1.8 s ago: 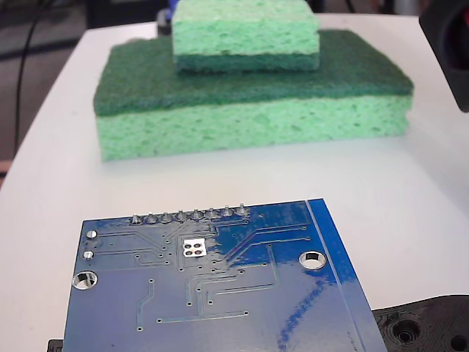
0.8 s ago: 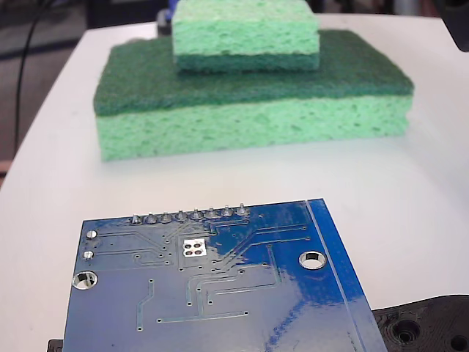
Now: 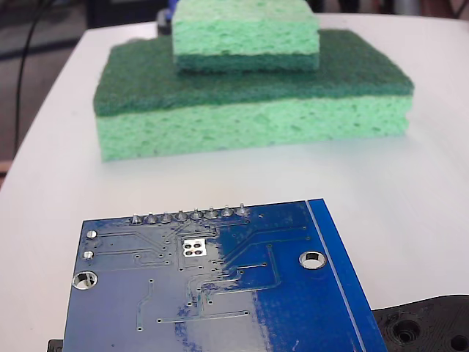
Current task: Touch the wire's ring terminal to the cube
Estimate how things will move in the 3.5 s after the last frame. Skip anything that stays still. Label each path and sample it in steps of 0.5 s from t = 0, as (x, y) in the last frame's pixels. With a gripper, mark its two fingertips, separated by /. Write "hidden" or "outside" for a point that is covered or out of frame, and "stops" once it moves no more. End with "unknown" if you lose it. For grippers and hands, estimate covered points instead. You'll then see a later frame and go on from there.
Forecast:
red wire with ring terminal: hidden hidden hidden hidden (330, 14) (319, 15) (309, 16) (303, 16)
black robot gripper: outside outside outside outside (205, 32)/(327, 22) (196, 33)/(320, 23) (188, 34)/(313, 23) (182, 34)/(309, 23)

